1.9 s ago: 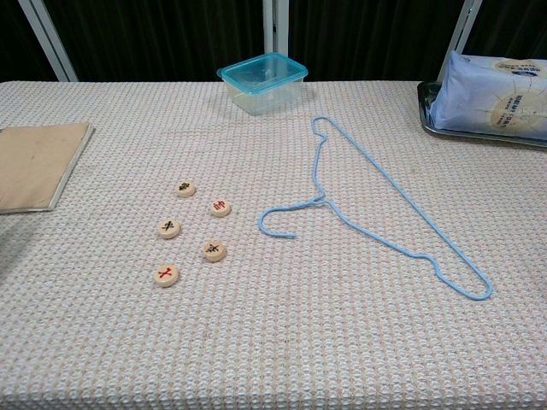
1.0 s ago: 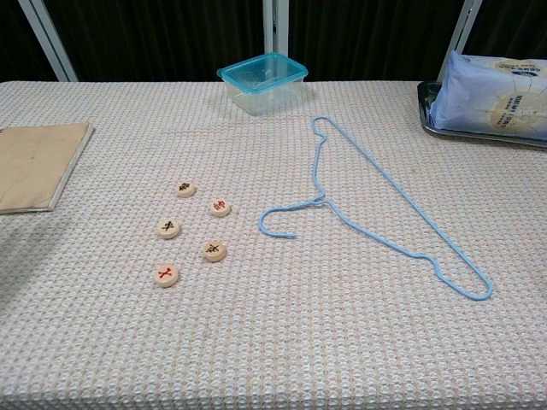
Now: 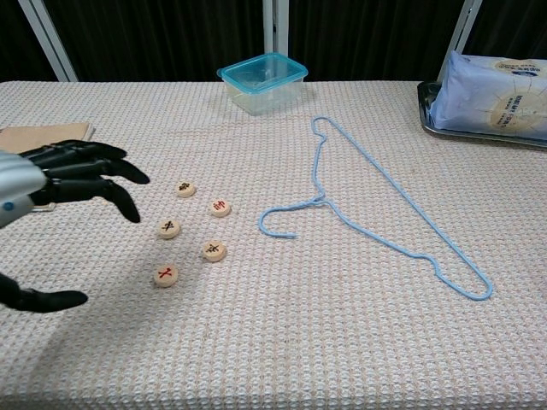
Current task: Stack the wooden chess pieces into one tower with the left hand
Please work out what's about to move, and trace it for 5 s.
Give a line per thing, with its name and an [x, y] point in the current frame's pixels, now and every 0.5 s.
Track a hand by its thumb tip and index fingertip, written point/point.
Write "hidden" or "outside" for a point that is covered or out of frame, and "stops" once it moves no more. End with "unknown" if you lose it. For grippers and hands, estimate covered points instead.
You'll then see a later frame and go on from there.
wooden chess piece with red cross-like character: [166, 275] [166, 275] [166, 275] [166, 275] [166, 275] [167, 276] [162, 267] [158, 240] [164, 222] stops
left robot hand: [86, 298]/[137, 220] [138, 287]/[187, 231] [149, 293]/[193, 248] [146, 296]/[183, 260] [153, 288]/[182, 261] [158, 286]/[180, 266] [154, 278]/[173, 258] [151, 251]/[169, 231] [157, 233]/[173, 213] stops

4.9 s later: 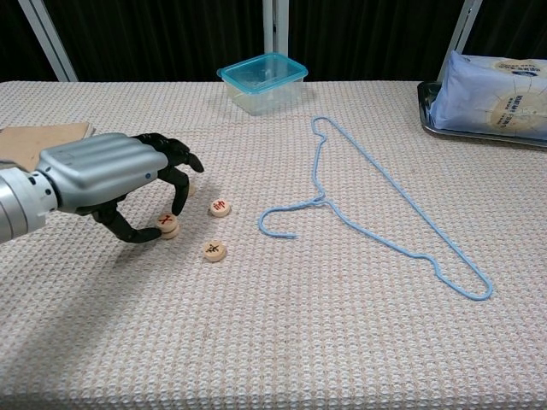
left robot hand: [160, 232]/[175, 214] [162, 234]/[178, 216] [160, 233]/[180, 212] [162, 239]/[185, 216] [163, 248]/[186, 225] [162, 250]/[185, 228] [170, 253]/[195, 227] [195, 262]/[222, 231] [203, 265]/[228, 237] [204, 264]/[223, 243] [201, 258]/[218, 240]

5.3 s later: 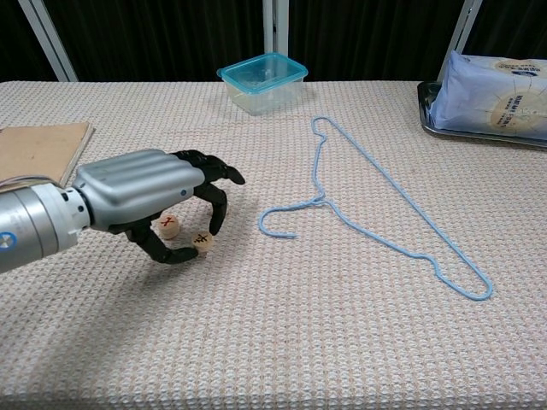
wooden chess piece with black character: [203, 241] [170, 212] [171, 218] stops
left robot hand: [197, 252]/[213, 233] [165, 224]/[180, 205] [166, 230]/[182, 211] [165, 229]/[179, 212] [161, 228]/[179, 208] [166, 224]/[196, 195] [199, 210]/[227, 179] [220, 215]/[241, 190] [213, 218]/[229, 198] stops

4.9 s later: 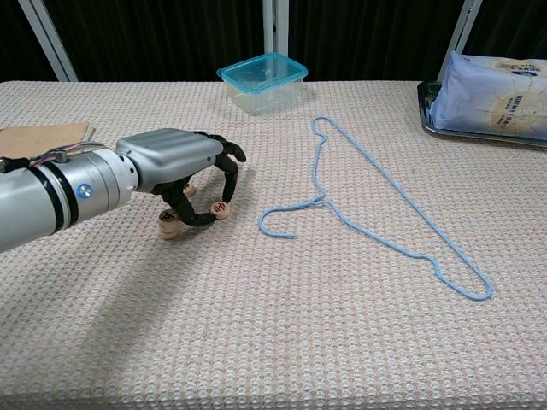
wooden chess piece with dense red character: [220, 210] [221, 199] [199, 180] [183, 193] [174, 208] [170, 211] stops
left robot hand: [215, 217]/[226, 202] [215, 207]/[227, 190] [193, 189]/[205, 170] [177, 203]/[189, 184] [168, 218]/[180, 198] [163, 221]/[176, 202] [162, 222]/[177, 202] [164, 212]/[186, 185] [202, 173]/[211, 177] [205, 183]/[209, 192] [195, 201]/[197, 207]

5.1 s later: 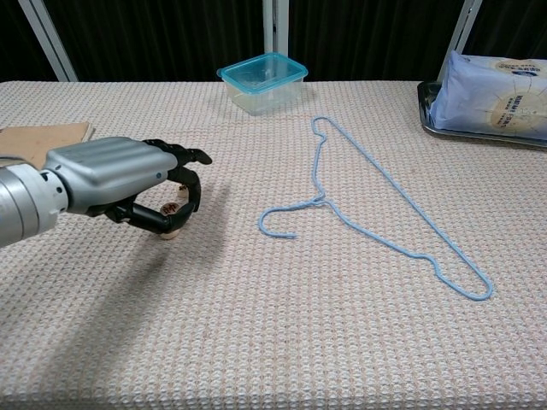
left robot hand: [192, 205]/[194, 210] [181, 212]/[185, 215] [179, 214]/[182, 218] [182, 216]/[185, 219] [181, 217]/[184, 221] [185, 205]/[193, 205] [190, 177]/[205, 163] [183, 139]/[191, 103] [181, 183]/[195, 147] [178, 197]/[194, 163] [181, 203]/[195, 172]

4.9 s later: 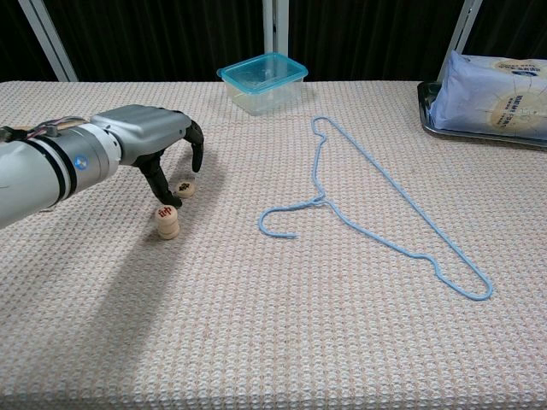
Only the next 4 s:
wooden chess piece with dense black character: [185, 189] [187, 187] [186, 187] [187, 175] [171, 182] [161, 203] [163, 207] stops
left robot hand: [180, 204]/[196, 171] [182, 196]/[194, 177] [184, 195]/[193, 180] [184, 185]/[193, 169] [166, 193]/[179, 176] [156, 215]/[170, 197] [157, 218]/[171, 200] stops

